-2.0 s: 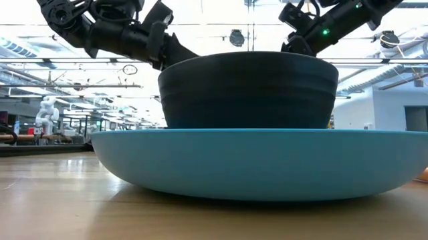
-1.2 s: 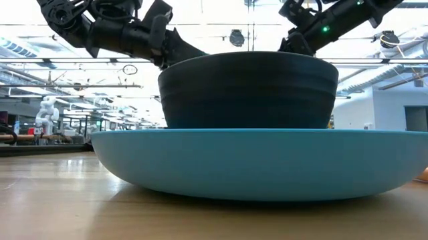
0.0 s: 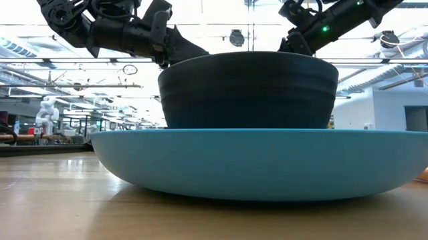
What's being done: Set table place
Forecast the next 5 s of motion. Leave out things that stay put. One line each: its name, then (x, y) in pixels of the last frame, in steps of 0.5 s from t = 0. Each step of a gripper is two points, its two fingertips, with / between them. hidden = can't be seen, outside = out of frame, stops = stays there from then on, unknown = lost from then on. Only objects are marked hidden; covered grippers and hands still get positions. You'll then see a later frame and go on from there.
robot's left gripper: (206, 56)/(207, 53) (206, 56)/(206, 55) (205, 59)/(206, 59) (206, 59)/(206, 59) (206, 59)/(206, 59) (205, 61)/(205, 61) (206, 59)/(206, 59) (205, 62)/(205, 62) stops
robot's right gripper: (262, 67)/(262, 67) (262, 67)/(262, 67) (262, 67)/(262, 67) (260, 65)/(261, 65) (259, 61)/(259, 61) (260, 43)/(260, 43) (262, 37)/(263, 37) (288, 23)/(288, 23) (304, 14)/(304, 14) (307, 30)/(307, 30) (314, 49)/(314, 49)

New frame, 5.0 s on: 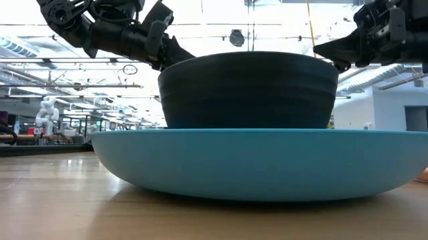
spoon with teal handle: hidden hidden hidden (211, 31) (202, 35) (190, 31) (178, 25) (178, 44) (176, 50) (180, 54) (187, 57)
robot's left gripper: (205, 63)/(205, 63) (205, 65)/(205, 65) (200, 65)/(200, 65) (180, 29)/(179, 28) (161, 35)/(161, 34) (158, 12)/(158, 12) (144, 18)/(144, 18) (137, 37)/(137, 36) (143, 35)/(143, 34) (138, 18)/(138, 17) (152, 26)/(152, 25)
robot's right gripper: (314, 49)/(314, 49) (315, 60)/(315, 60) (315, 63)/(315, 63) (317, 56)/(317, 56) stops

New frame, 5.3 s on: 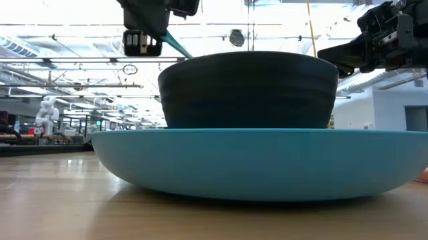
spoon with teal handle: (191, 59) hidden hidden hidden hidden hidden hidden hidden hidden hidden (209, 108)
black ribbed bowl: (248, 109) (248, 109) (248, 109) (252, 108) (269, 104) (270, 102) (268, 100) (268, 101) (269, 103) (271, 104) (272, 105)
light blue plate: (263, 163) (263, 163) (263, 163) (266, 163) (277, 164) stops
robot's left gripper: (160, 36)/(160, 35) (178, 59)/(179, 58) (178, 65)/(178, 65) (178, 65)/(178, 65) (179, 80)/(179, 79) (179, 81)/(179, 81) (180, 87)/(180, 84) (184, 88)/(184, 84) (183, 87)/(184, 82) (185, 82)/(187, 69) (196, 57)/(196, 43)

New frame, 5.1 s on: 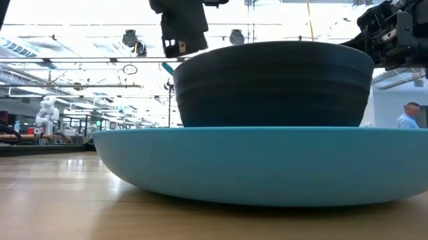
robot's left gripper: (202, 48)/(202, 33) (198, 19)/(198, 18) (170, 27)/(170, 27) (141, 23)/(141, 23) (133, 42)/(133, 42) (116, 38)/(116, 38) (103, 40)/(103, 40) (97, 56)/(97, 56) (91, 53)/(91, 53) (85, 47)/(85, 47) (80, 37)/(80, 37)
robot's right gripper: (318, 52)/(318, 52) (318, 52)/(318, 52) (320, 46)/(320, 46) (319, 50)/(319, 50) (319, 49)/(319, 49) (321, 46)/(321, 46) (330, 37)/(330, 37) (330, 35)/(330, 35) (337, 25)/(337, 25) (344, 24)/(344, 24) (344, 24)/(344, 24)

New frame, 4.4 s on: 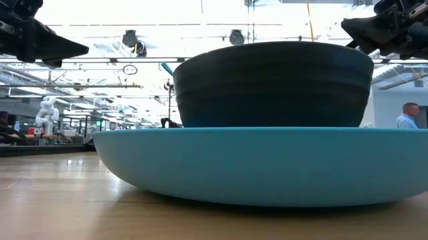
robot's left gripper: (86, 49)/(86, 49) (82, 40)/(82, 40) (103, 45)/(103, 45) (97, 43)/(97, 43) (95, 43)/(95, 43) (101, 52)/(101, 52) (91, 59)/(91, 59) (85, 61)/(84, 61) (86, 61)/(85, 61) (92, 65)/(91, 64) (84, 61)/(81, 60)
robot's right gripper: (344, 23)/(344, 23) (344, 24)/(344, 24) (344, 24)/(344, 24) (345, 24)/(345, 24) (344, 25)/(344, 25) (344, 26)/(344, 26) (342, 38)/(342, 38) (346, 37)/(346, 37) (346, 34)/(346, 34) (346, 30)/(346, 30) (346, 39)/(346, 39)

